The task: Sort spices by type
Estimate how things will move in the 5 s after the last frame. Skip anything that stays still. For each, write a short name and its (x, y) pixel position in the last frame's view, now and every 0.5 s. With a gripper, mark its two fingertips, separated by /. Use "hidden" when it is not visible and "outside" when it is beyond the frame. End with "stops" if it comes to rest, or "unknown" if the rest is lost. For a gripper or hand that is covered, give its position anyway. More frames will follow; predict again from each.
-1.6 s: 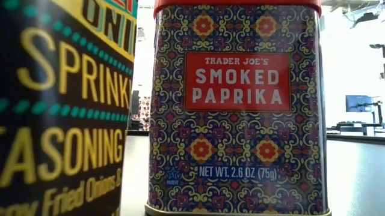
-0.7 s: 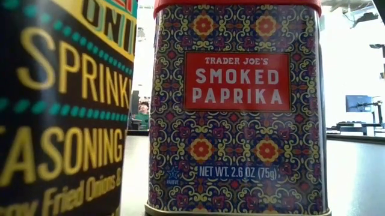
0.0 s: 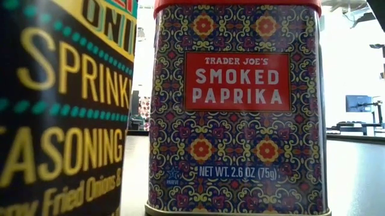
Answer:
robot's left gripper: (106, 39)/(101, 37) (106, 39)/(101, 37) (106, 39)/(101, 37) (106, 39)/(101, 37) (106, 39)/(101, 37) (106, 39)/(101, 37) (106, 39)/(101, 37) (106, 39)/(101, 37) (106, 39)/(101, 37) (105, 41)/(103, 34) (120, 37)/(122, 27)
robot's right gripper: (231, 99)/(233, 101) (228, 99)/(231, 101) (229, 99)/(232, 101) (232, 99)/(235, 101) (230, 99)/(233, 101) (232, 99)/(235, 101) (231, 99)/(234, 102) (234, 88)/(237, 93) (243, 54)/(252, 58) (290, 62)/(301, 65) (334, 75)/(342, 79)

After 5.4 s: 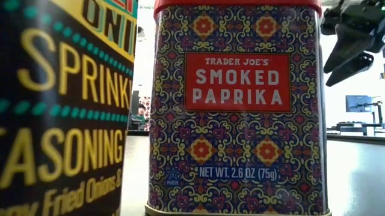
black and yellow onion sprinkle seasoning jar: (60, 102) (60, 102) (60, 102) (60, 102) (60, 102) (60, 102) (60, 102) (46, 99) (40, 98) (36, 69) (29, 27)
robot's left gripper: (140, 36)/(144, 26) (172, 9)/outside outside outside outside outside outside outside outside outside outside
robot's right gripper: (323, 72)/(327, 85) (327, 85)/(332, 93) (328, 85)/(332, 93) (336, 91)/(336, 95) (337, 91)/(337, 95) (336, 91)/(337, 95) (336, 90)/(336, 94) (336, 90)/(336, 95) (335, 90)/(336, 94) stops

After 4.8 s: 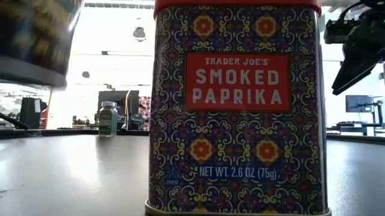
robot's left gripper: outside outside (238, 1)/outside (238, 41)/(247, 29) (236, 65)/(247, 57) (236, 80)/(246, 73) (239, 86)/(250, 80) (239, 86)/(251, 79) (238, 87)/(252, 78) (239, 86)/(254, 78) (234, 98)/(250, 90)

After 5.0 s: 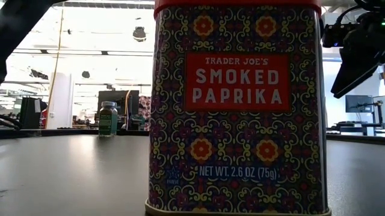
robot's left gripper: (234, 98)/(250, 90) (233, 98)/(250, 91) (232, 97)/(251, 88) (228, 85)/(247, 74) (225, 63)/(244, 46) (214, 23)/(223, 0) (206, 34)/(215, 9) outside outside (99, 21)/outside (99, 23)/outside
robot's right gripper: (332, 93)/(336, 97) (333, 93)/(336, 97) (333, 93)/(336, 97) (333, 93)/(336, 97) (333, 93)/(336, 97) (325, 71)/(319, 82) (381, 22)/(346, 52) outside/(335, 16) outside/(294, 1) outside/(252, 8) outside/(218, 2)

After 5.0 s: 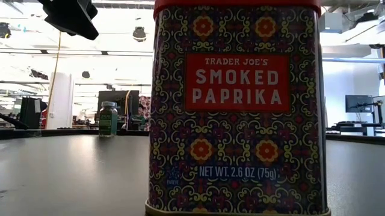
patterned smoked paprika tin: (238, 107) (238, 107) (228, 106) (221, 106) (220, 106) (220, 106) (217, 106) (223, 91) (229, 75) (235, 68) (240, 66)
robot's left gripper: (99, 23)/outside (96, 27)/outside (91, 27)/outside (91, 27)/outside (92, 26)/outside (92, 26)/outside (90, 30)/outside (90, 30)/outside (90, 30)/outside (92, 30)/outside (121, 42)/(93, 15)
robot's right gripper: outside/(218, 2) outside/(202, 15) outside/(219, 59) outside/(212, 45) outside/(213, 53) (212, 3)/(209, 77) (203, 7)/(204, 78) (217, 36)/(212, 83) (200, 16)/(202, 64) outside outside

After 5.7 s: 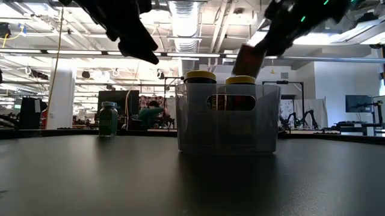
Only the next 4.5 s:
patterned smoked paprika tin: (248, 63) (241, 77) (235, 91) (229, 104) stops
robot's right gripper: (251, 52)/(251, 58) (225, 75)/(223, 79) (221, 104)/(218, 106) (219, 115)/(217, 115) (218, 115)/(217, 115) (217, 115)/(216, 114) (217, 114)/(216, 114) (217, 114)/(216, 114) (216, 113)/(215, 113) (214, 112)/(213, 111)

